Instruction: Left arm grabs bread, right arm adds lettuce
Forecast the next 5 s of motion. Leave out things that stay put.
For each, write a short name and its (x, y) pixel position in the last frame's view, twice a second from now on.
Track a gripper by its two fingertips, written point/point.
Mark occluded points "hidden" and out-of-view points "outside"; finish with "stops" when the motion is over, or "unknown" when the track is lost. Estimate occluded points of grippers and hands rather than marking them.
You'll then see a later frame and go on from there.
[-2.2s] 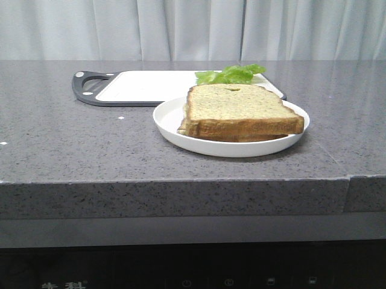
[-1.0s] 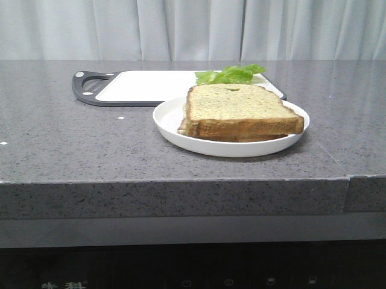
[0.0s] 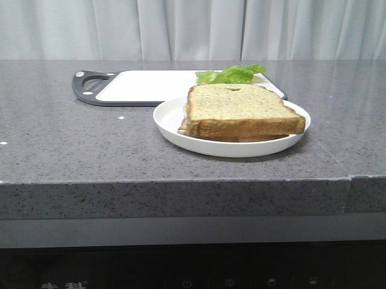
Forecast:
thick bread slice: (242, 110) (242, 110) (242, 110) (243, 110) (248, 110) (248, 110) (253, 110) (249, 110) (215, 86) (129, 48) (19, 9)
white round plate: (232, 125) (232, 125) (232, 125) (232, 125) (236, 125) (236, 125) (241, 125) stops
toasted bread slice: (233, 119) (233, 119) (233, 119) (234, 119) (238, 119) (238, 119) (242, 119) stops
left gripper: outside outside outside (174, 83)/(226, 73) (189, 107)/(235, 101) (190, 107)/(236, 101) (197, 107)/(227, 103) (198, 101)/(210, 98) (180, 59)/(190, 56) outside outside

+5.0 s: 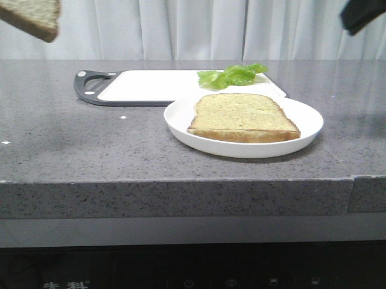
thick bread slice: (17, 8) (6, 6) (6, 6) (6, 6) (6, 6) (6, 6) (6, 6) (6, 7) (8, 11) (93, 11) (220, 36)
green lettuce leaf: (232, 76) (232, 76) (227, 73) (226, 52) (226, 31) (226, 64) (227, 90) (228, 102) stops
right gripper: (349, 33)/(383, 18) (253, 61)/(288, 47) (241, 76)/(250, 75) (246, 56)/(250, 59) (251, 41)/(255, 46) (254, 73)/(259, 79) (252, 94)/(269, 96) (247, 79)/(287, 76) (252, 42)/(296, 40) outside outside

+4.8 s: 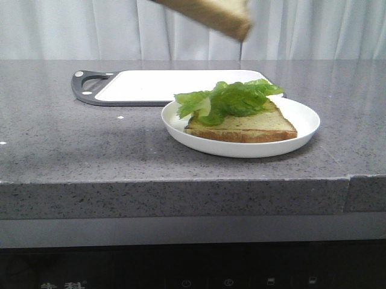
thick bread slice: (200, 7) (247, 75) (242, 84) (242, 87) stops
left gripper: outside (203, 50)/(214, 43) (199, 60)/(215, 46) (160, 20)/(174, 9) outside outside outside outside outside outside outside

